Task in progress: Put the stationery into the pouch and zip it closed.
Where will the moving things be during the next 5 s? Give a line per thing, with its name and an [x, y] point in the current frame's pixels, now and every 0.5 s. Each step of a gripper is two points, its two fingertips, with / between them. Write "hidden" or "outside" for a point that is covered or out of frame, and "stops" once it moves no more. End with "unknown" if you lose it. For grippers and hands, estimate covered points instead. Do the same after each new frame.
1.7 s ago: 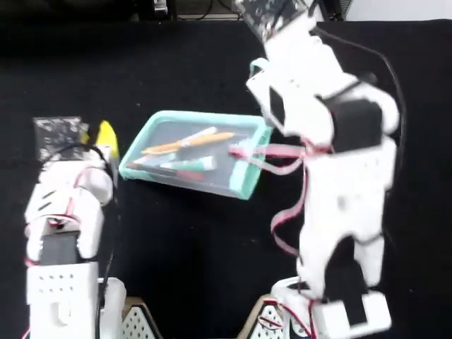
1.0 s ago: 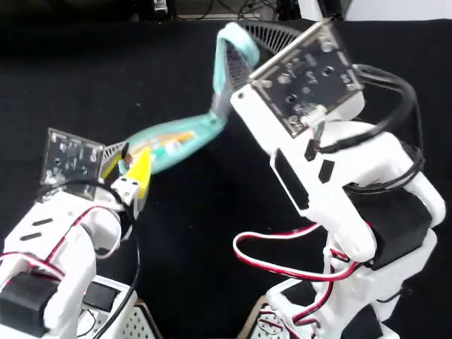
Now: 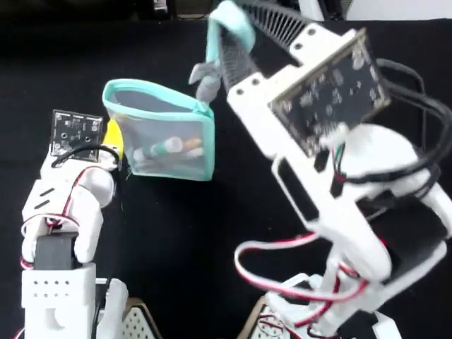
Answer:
teal-trimmed mesh pouch: [162, 132] [177, 156] [188, 165] [194, 165] [192, 166] [198, 163] [208, 155] [211, 149] [211, 148] [198, 159] [184, 159]
left gripper: [97, 119]/[113, 118] [108, 109]/[128, 107] [129, 118]/[152, 121] [165, 155]/[190, 167] [202, 178]/[224, 192] [220, 173]/[241, 187] [184, 145]/[204, 153] [178, 116]/[196, 122] [170, 99]/[187, 103] [157, 137]/[176, 142] [155, 194]/[177, 205]
right gripper: [219, 11]/[227, 0] [196, 48]/[204, 36] [191, 55]/[199, 43] [198, 34]/[207, 21] [200, 25]/[209, 13] [200, 25]/[209, 13] [207, 18]/[217, 6] [218, 13]/[227, 3] [219, 17]/[227, 7] [176, 45]/[184, 33] [138, 20]/[145, 8]

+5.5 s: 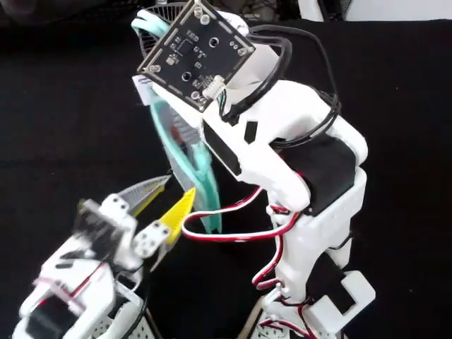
teal-trimmed mesh pouch: [186, 160] [189, 160] [210, 158] [236, 160] [251, 167] [243, 168] [214, 157] [186, 146] [181, 145] [163, 142] [161, 143]
left gripper: [172, 175]/[196, 187] [167, 173]/[179, 180] [98, 186]/[111, 188] [59, 192]/[73, 192] [46, 192]/[61, 192] [59, 189]/[76, 191] [105, 181]/[126, 187] [151, 173]/[176, 183] [172, 151]/[196, 161] [138, 135]/[165, 136] [133, 135]/[155, 136]
right gripper: [136, 19]/[144, 8] [144, 26]/[152, 17] [212, 56]/[220, 46] [256, 107]/[265, 98] [272, 135]/[279, 127] [258, 116]/[265, 109] [215, 63]/[222, 60] [171, 11]/[179, 10] [126, 0]/[134, 0] [122, 23]/[132, 16] [147, 50]/[156, 41]

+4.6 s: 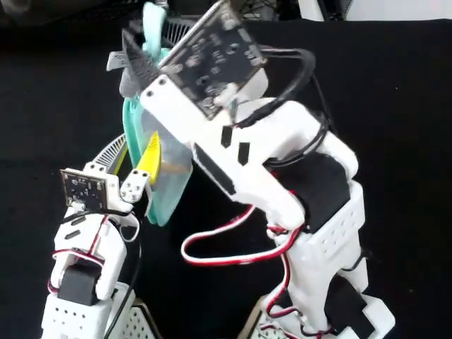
teal-trimmed mesh pouch: [159, 141] [162, 143] [164, 146] [164, 152] [185, 139] [226, 110] [228, 130] [213, 146] [174, 184] [150, 185] [137, 178]
left gripper: [129, 132]/[157, 131] [134, 136]/[154, 137] [139, 141]/[151, 144] [139, 154]/[149, 158] [137, 164]/[145, 167] [134, 169]/[141, 171] [133, 167]/[154, 173] [127, 164]/[165, 176] [131, 182]/[175, 201] [132, 186]/[171, 203] [120, 179]/[157, 193]
right gripper: [123, 29]/[133, 20] [153, 55]/[162, 46] [185, 73]/[194, 63] [230, 59]/[237, 50] [264, 35]/[271, 28] [267, 3]/[274, 0] [201, 9]/[209, 7] [99, 63]/[110, 51] [43, 119]/[50, 107] [29, 126]/[34, 115] [28, 129]/[33, 117]

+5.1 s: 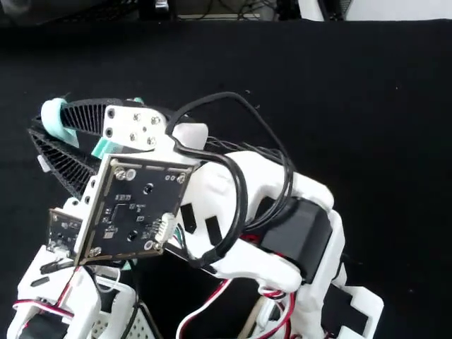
teal-trimmed mesh pouch: [134, 177] [126, 168] [122, 159] [129, 150] [140, 143] [163, 150] [189, 164] [185, 147] [169, 149] [162, 167] [149, 167]
left gripper: [118, 178]/[154, 191] [117, 176]/[163, 190] [116, 172]/[170, 186] [113, 161]/[168, 174] [110, 151]/[165, 163] [109, 149]/[166, 161] [119, 158]/[175, 177] [131, 143]/[184, 161] [134, 163]/[184, 182] [140, 187]/[193, 214] [120, 165]/[176, 186]
right gripper: [28, 129]/[33, 118] [78, 81]/[85, 70] [125, 44]/[133, 34] [158, 57]/[166, 48] [189, 73]/[198, 64] [211, 97]/[220, 88] [203, 104]/[212, 95] [132, 108]/[140, 97] [35, 104]/[42, 92] [26, 82]/[34, 70] [66, 55]/[73, 44]

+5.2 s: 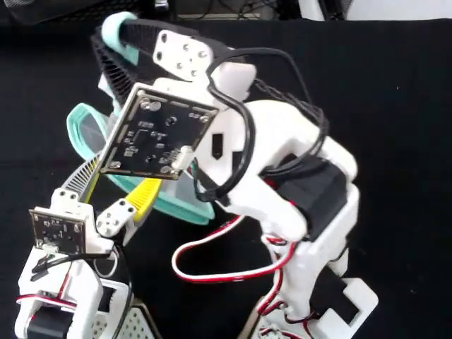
teal-trimmed mesh pouch: [141, 165] [145, 161] [148, 157] [165, 164] [173, 167] [183, 160] [182, 156] [175, 155] [172, 155] [187, 148] [198, 144]
left gripper: [106, 152]/[165, 171] [115, 146]/[173, 165] [124, 141]/[182, 159] [175, 158]/[224, 187] [138, 157]/[192, 182] [167, 167]/[212, 195] [177, 170]/[220, 198] [174, 167]/[218, 196] [162, 159]/[209, 185] [151, 149]/[198, 170] [147, 136]/[193, 158]
right gripper: [91, 37]/[99, 26] [128, 23]/[136, 13] [165, 8]/[173, 0] [244, 40]/[252, 31] [263, 55]/[272, 47] [256, 36]/[265, 29] [212, 39]/[220, 32] [142, 57]/[150, 48] [89, 70]/[96, 60] [131, 27]/[139, 22] [156, 18]/[165, 11]

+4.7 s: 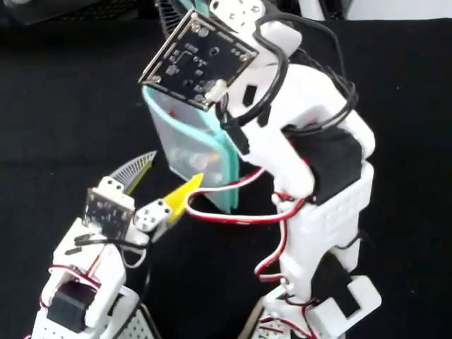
teal-trimmed mesh pouch: [194, 143] [200, 145] [204, 159] [201, 175] [179, 182] [166, 183] [164, 183] [162, 182] [163, 181] [167, 181] [167, 178]
left gripper: [157, 150]/[203, 173] [140, 126]/[186, 148] [140, 127]/[185, 147] [134, 144]/[180, 162] [116, 182]/[167, 202] [106, 197]/[160, 220] [111, 179]/[160, 202] [116, 162]/[160, 184] [127, 151]/[164, 170] [145, 150]/[174, 161] [144, 157]/[156, 164]
right gripper: [156, 0]/[165, 0] [156, 30]/[165, 19] [95, 62]/[104, 50] [58, 50]/[66, 38] [70, 13]/[78, 5] [70, 8]/[78, 4] [79, 19]/[87, 13] [87, 31]/[95, 22] [105, 41]/[113, 31] [135, 49]/[143, 38] [174, 22]/[182, 14]

